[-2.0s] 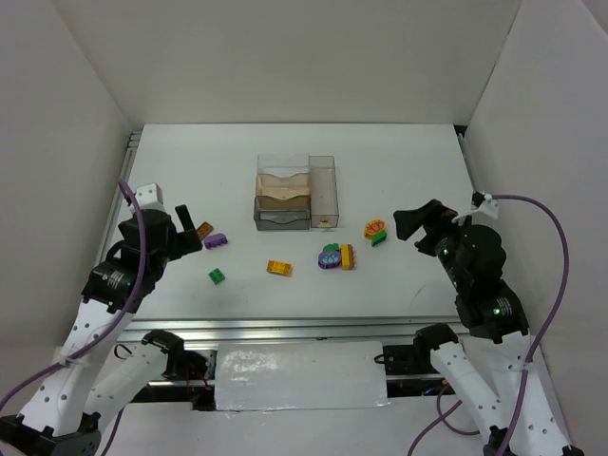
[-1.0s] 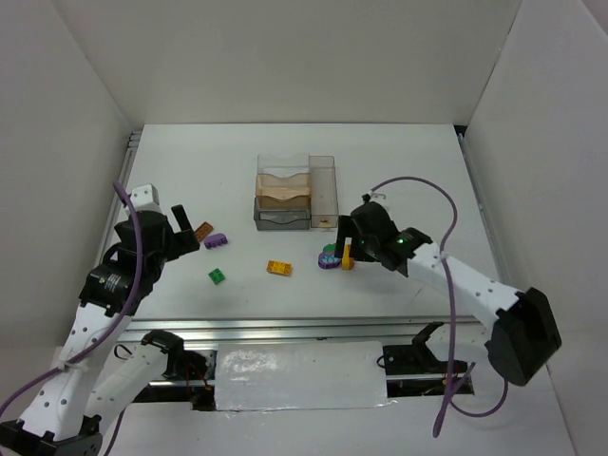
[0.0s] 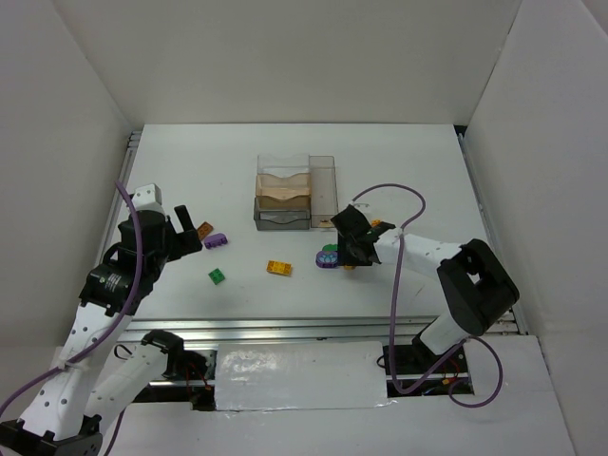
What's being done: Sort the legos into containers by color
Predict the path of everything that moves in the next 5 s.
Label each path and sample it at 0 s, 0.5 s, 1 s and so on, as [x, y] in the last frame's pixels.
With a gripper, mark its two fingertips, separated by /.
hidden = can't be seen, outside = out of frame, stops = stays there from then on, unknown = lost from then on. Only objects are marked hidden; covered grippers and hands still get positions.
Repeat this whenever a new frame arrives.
long yellow lego brick: [347, 257] [320, 256] [294, 255] [281, 252] [283, 250] [283, 249] [284, 251] [285, 265] stops
brown flat lego plate: [352, 257] hidden hidden hidden hidden [291, 248] [293, 251] [294, 264] [292, 270] stops
robot's left gripper: [160, 240]/[195, 231] [164, 241]/[199, 232] [250, 232]/[268, 230] [273, 245]/[285, 245] [269, 246]/[286, 245] [277, 246]/[284, 247] [281, 246]/[287, 249] [284, 258]/[285, 266] stops
robot's right gripper: [344, 261]/[357, 261] [342, 257]/[354, 258] [286, 269]/[298, 265] [278, 259]/[291, 255] [281, 255]/[294, 252] [278, 257]/[291, 254] [281, 260]/[303, 249] [290, 279]/[292, 265] [290, 276]/[290, 274] [290, 278]/[290, 272] [292, 276]/[292, 269]

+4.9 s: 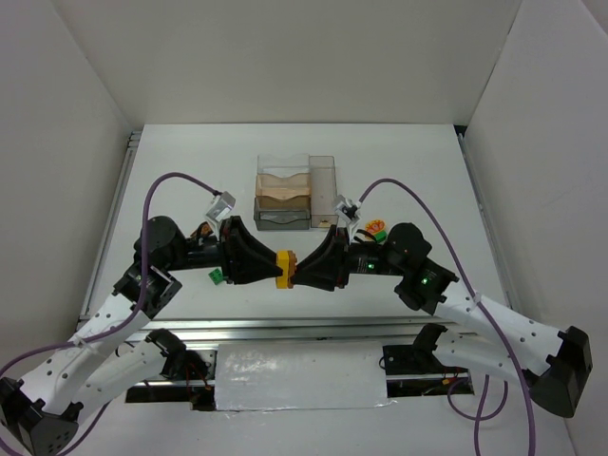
long yellow lego brick: [283, 269] [282, 268] [282, 268] [282, 266] [265, 259] [233, 248] [211, 240] [222, 243] [248, 245] [268, 246] [272, 245]
brown flat lego plate: [292, 269] [292, 268] [293, 265] [298, 260] hidden hidden hidden hidden [294, 216] stops
robot's left gripper: [282, 260]/[282, 269] [282, 260]/[282, 268] [282, 260]/[282, 269] [282, 260]/[282, 268] [256, 228]/[263, 235] [208, 232]/[220, 234] [206, 235]/[218, 237] [211, 235]/[222, 238] [245, 238]/[251, 246] [267, 239]/[270, 246] [270, 239]/[272, 248]
robot's right gripper: [291, 276]/[292, 270] [289, 277]/[289, 268] [286, 273]/[285, 265] [295, 265]/[295, 257] [292, 218]/[300, 217] [286, 197]/[297, 197] [287, 204]/[299, 204] [277, 201]/[298, 200] [269, 261]/[268, 240] [276, 270]/[268, 245] [264, 261]/[261, 251]

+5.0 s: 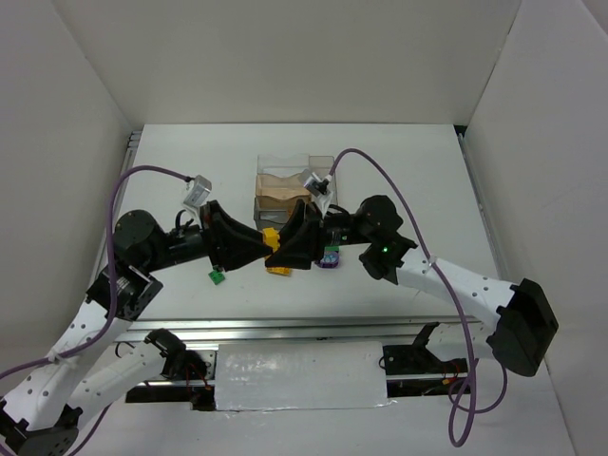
long yellow lego brick: [272, 245] [302, 192] hidden [318, 193] stops
yellow rectangular lego brick: [279, 268] [279, 268] [279, 268] [279, 268] [279, 268] hidden hidden hidden [298, 271] [296, 269] [294, 260]
robot's left gripper: [270, 239]/[272, 248] [193, 215]/[225, 213] [176, 243]/[212, 242] [204, 244]/[237, 247] [241, 262]/[272, 267] [260, 264]/[290, 268] [266, 266]/[288, 270] [276, 260]/[295, 269] [295, 264]/[308, 284] [293, 260]/[307, 281] [283, 250]/[304, 275]
robot's right gripper: [264, 261]/[261, 251] [289, 205]/[299, 203] [320, 186]/[331, 186] [313, 187]/[340, 185] [319, 200]/[348, 198] [323, 224]/[351, 221] [322, 227]/[349, 224] [325, 229]/[349, 229] [291, 251]/[313, 249] [291, 269]/[302, 267] [287, 264]/[294, 263]

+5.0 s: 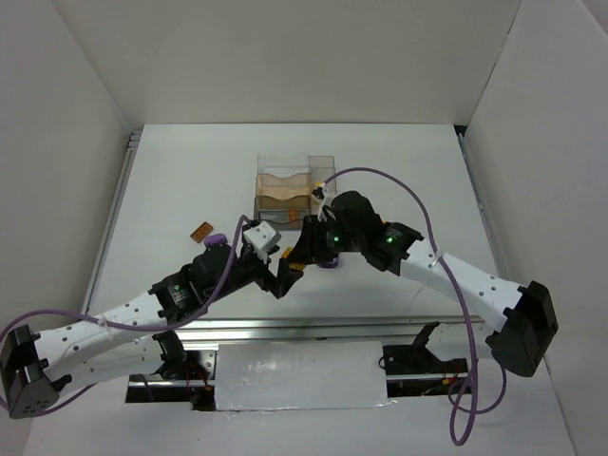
yellow rectangular lego brick: [294, 259] hidden [324, 199] stops
rounded yellow lego with orange print: [374, 228] [374, 228] [374, 228] [374, 228] [374, 228] [374, 228] [373, 228] [368, 226] [364, 229] [328, 223] [300, 251]
green curved lego brick: hidden [379, 238] [379, 238] [379, 238] [379, 238] [379, 238] [380, 236] [377, 233] hidden hidden [304, 248]
robot's left gripper: [279, 247]/[302, 271] [235, 235]/[269, 240] [216, 255]/[250, 260] [216, 256]/[250, 262] [223, 259]/[256, 266] [230, 261]/[262, 269] [231, 261]/[263, 270] [230, 261]/[262, 270] [229, 260]/[261, 269] [232, 255]/[262, 257] [269, 244]/[295, 244]
robot's right gripper: [289, 258]/[295, 257] [315, 185]/[322, 185] [318, 186]/[341, 185] [352, 188]/[378, 194] [369, 228]/[396, 240] [368, 223]/[391, 241] [365, 221]/[386, 236] [364, 220]/[381, 230] [358, 228]/[378, 234] [326, 228]/[347, 223] [291, 260]/[309, 244]

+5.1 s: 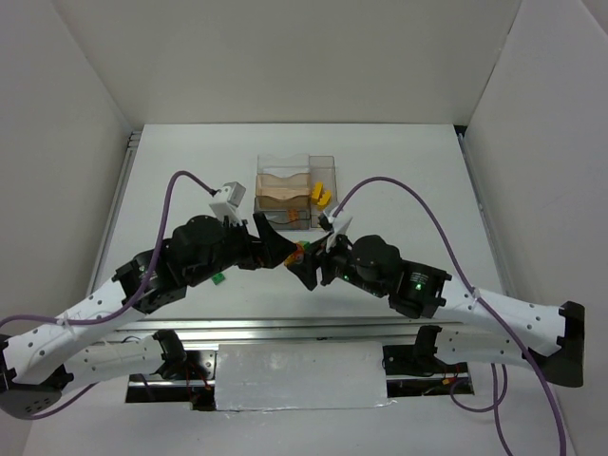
rounded yellow lego with orange print: [295, 256] [288, 255] [277, 253] [272, 280] [271, 289] [263, 283] [234, 270] [217, 272] [221, 271] [238, 261] [265, 256]
green curved lego brick: [304, 248] [297, 246] [289, 246] [288, 278] [291, 287] [294, 259] [291, 193] hidden [298, 191] stops
robot's left gripper: [270, 244]/[296, 245] [286, 247]/[296, 248] [278, 242]/[288, 247] [279, 269]/[281, 284] [286, 277]/[287, 292] [277, 273]/[279, 288] [236, 258]/[246, 268] [220, 259]/[230, 267] [223, 259]/[233, 267] [237, 252]/[247, 259] [272, 241]/[278, 250]
robot's right gripper: [289, 262]/[307, 246] [279, 262]/[298, 244] [296, 252]/[318, 228] [295, 300]/[292, 267] [285, 292]/[283, 281] [297, 264]/[297, 253] [286, 180]/[296, 179] [293, 173]/[304, 174] [286, 178]/[308, 178] [275, 210]/[293, 205] [288, 278]/[279, 253]

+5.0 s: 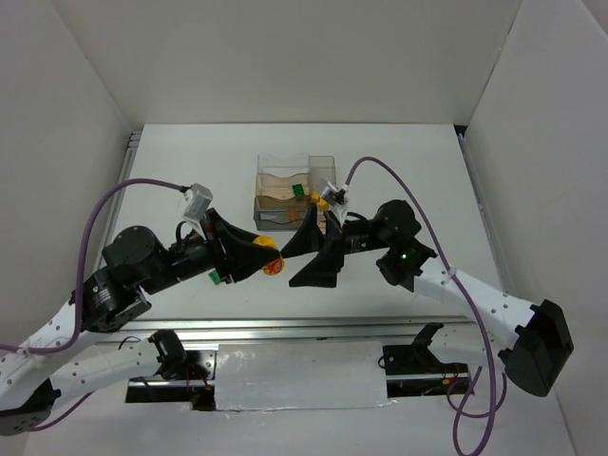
rounded yellow lego with orange print: [268, 256] [277, 259] [274, 246] [313, 185] hidden [321, 173] stops
small green square lego: [217, 276] [217, 276] [217, 276] [217, 276] [217, 276] [217, 276] [217, 276] [217, 276] [219, 276] [231, 263] [248, 246]
robot's left gripper: [274, 242]/[280, 251] [286, 248]/[292, 257] [267, 230]/[289, 246] [188, 227]/[225, 222] [206, 254]/[241, 251] [203, 256]/[237, 249] [194, 268]/[225, 256] [199, 272]/[224, 259] [212, 275]/[222, 270] [226, 259]/[236, 251] [247, 246]/[256, 238]
robot's right gripper: [288, 280]/[278, 255] [281, 269]/[277, 260] [271, 257]/[270, 250] [312, 192]/[323, 192] [318, 166]/[328, 166] [313, 174]/[335, 172] [305, 175]/[330, 172] [301, 235]/[324, 228] [302, 239]/[324, 231] [289, 264]/[308, 261] [246, 249]/[265, 248]

